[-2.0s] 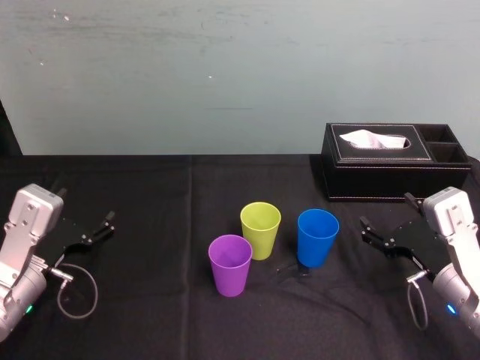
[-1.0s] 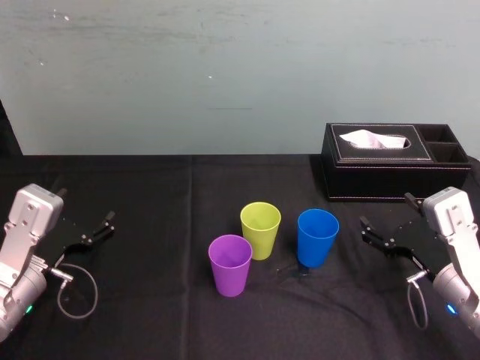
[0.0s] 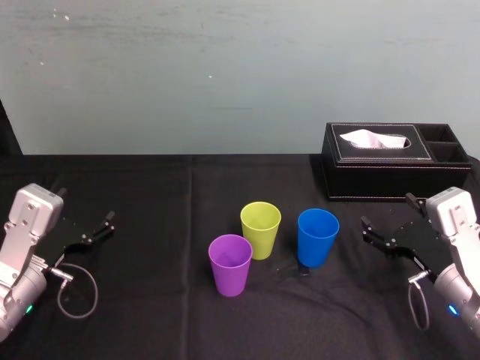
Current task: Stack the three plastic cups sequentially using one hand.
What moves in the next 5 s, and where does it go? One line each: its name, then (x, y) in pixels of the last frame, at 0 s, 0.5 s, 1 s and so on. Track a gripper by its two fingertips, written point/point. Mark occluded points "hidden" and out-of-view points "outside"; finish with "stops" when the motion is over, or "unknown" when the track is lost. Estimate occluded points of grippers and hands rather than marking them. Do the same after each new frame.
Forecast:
blue plastic cup: (317, 237) (317, 237) (317, 237) (316, 237) (315, 236) (315, 235) (317, 235) (317, 235) (316, 231) (313, 215) (310, 198)
robot's right gripper: (365, 217)/(406, 196) (355, 243)/(395, 223) (321, 262)/(358, 244) (303, 261)/(340, 243) (295, 253)/(331, 236) (294, 248)/(332, 232) (297, 242)/(334, 228) (295, 242)/(333, 228) (296, 241)/(332, 228) (300, 240)/(327, 230) (294, 217)/(322, 203)

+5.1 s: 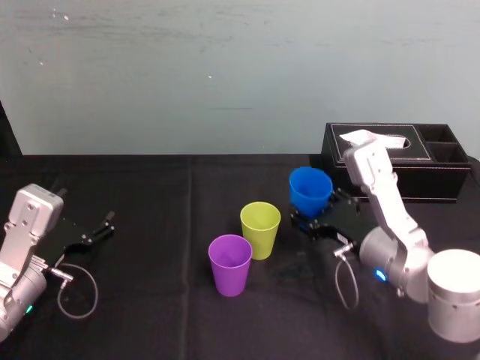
blue plastic cup: (310, 195) (285, 169) (269, 175) (264, 187) (262, 193) (261, 199) (261, 216) (260, 224) stops
robot's right gripper: (291, 207)/(319, 192) (266, 180)/(294, 166) (250, 185)/(277, 171) (245, 199)/(272, 184) (244, 204)/(270, 189) (245, 204)/(271, 190) (240, 207)/(277, 187) (244, 202)/(281, 183) (261, 224)/(298, 206) (258, 265)/(293, 240) (243, 296)/(277, 267)

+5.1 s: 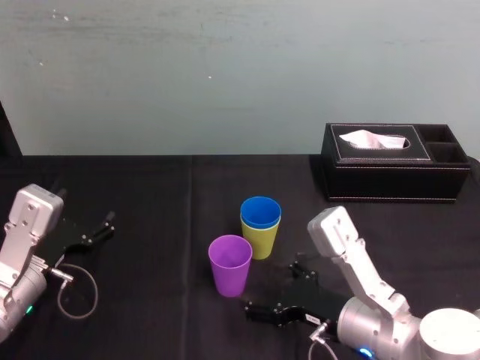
purple plastic cup: (230, 264) (230, 264) (230, 264) (228, 263) (229, 263) (230, 262) (232, 260) (233, 258) (231, 249) (230, 223) (245, 203)
robot's right gripper: (239, 297)/(273, 268) (225, 295)/(259, 268) (218, 291)/(252, 265) (210, 286)/(244, 261) (212, 283)/(247, 258) (210, 277)/(245, 254) (212, 275)/(247, 253) (215, 272)/(243, 255) (212, 265)/(238, 248) (208, 235)/(234, 217) (233, 189)/(260, 175)

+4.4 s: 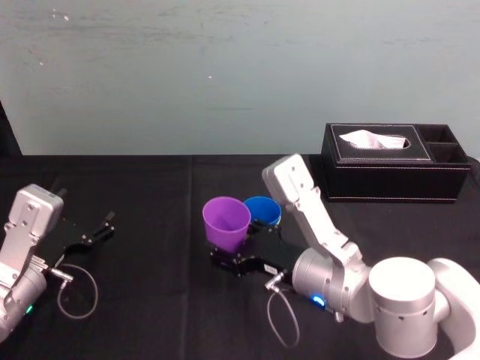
purple plastic cup: (227, 227) (242, 207) (258, 187) (264, 184) (263, 191) (263, 197) (261, 219) stops
robot's right gripper: (208, 243)/(234, 225) (228, 194)/(255, 179) (245, 190)/(271, 177) (247, 197)/(273, 185) (246, 204)/(272, 192) (243, 206)/(275, 190) (241, 207)/(278, 189) (270, 177)/(312, 164) (325, 192)/(371, 186) (333, 205)/(380, 201) (333, 204)/(380, 200)

